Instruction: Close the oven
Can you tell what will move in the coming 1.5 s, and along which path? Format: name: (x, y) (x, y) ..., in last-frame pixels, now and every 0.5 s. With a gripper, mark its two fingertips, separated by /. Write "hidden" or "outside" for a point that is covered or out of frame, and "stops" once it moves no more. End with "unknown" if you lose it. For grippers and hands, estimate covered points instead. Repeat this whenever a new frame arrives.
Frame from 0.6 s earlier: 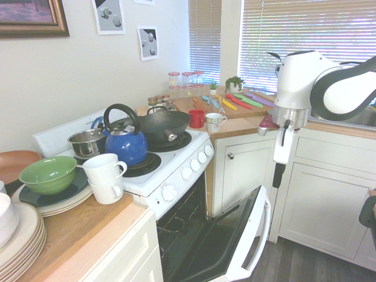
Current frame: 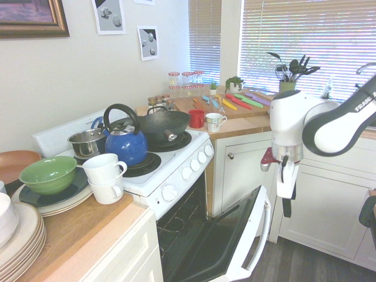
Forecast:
robot gripper: (287, 217)/(288, 214) (278, 238)/(279, 234) (270, 258)/(270, 254) (239, 262)/(241, 259)

